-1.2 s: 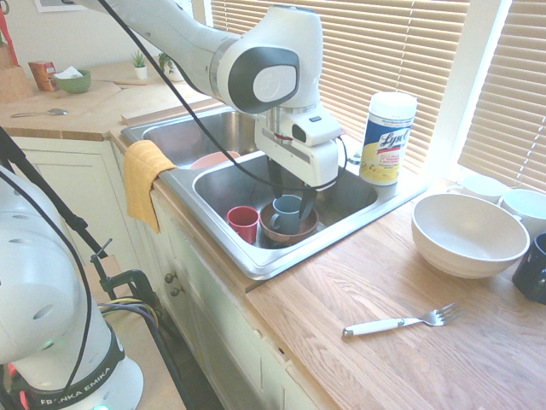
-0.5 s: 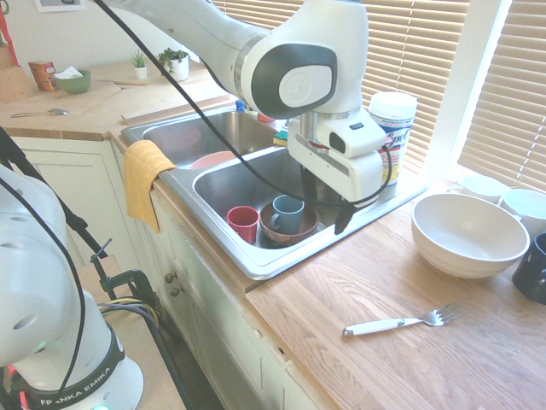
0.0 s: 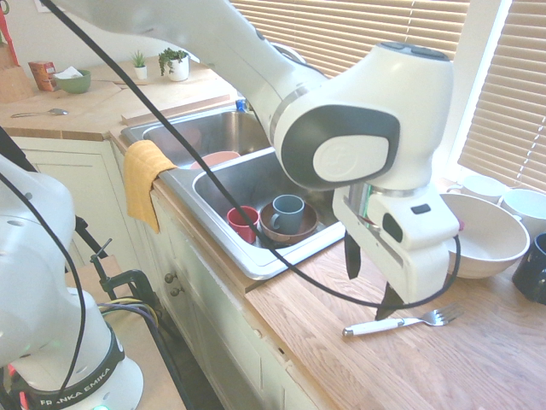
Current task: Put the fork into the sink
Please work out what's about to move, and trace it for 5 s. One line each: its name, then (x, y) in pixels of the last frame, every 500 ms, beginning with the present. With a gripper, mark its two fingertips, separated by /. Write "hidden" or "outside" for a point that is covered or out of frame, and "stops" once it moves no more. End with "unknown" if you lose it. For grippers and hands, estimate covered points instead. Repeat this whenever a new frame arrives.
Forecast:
white-handled fork: (403, 322) (403, 322) (403, 322) (401, 319) (399, 315) (384, 250) (367, 175) (320, 151) (316, 177) (315, 206) (314, 231)
gripper: (382, 311)/(355, 274) (398, 348)/(371, 306) (398, 343)/(371, 302) (392, 334)/(375, 307) (387, 326)/(378, 312) (388, 315)/(387, 313) (369, 186)/(368, 184) (315, 154)/(313, 154) (310, 199)/(309, 198) (306, 224)/(306, 224) (309, 237)/(308, 236)

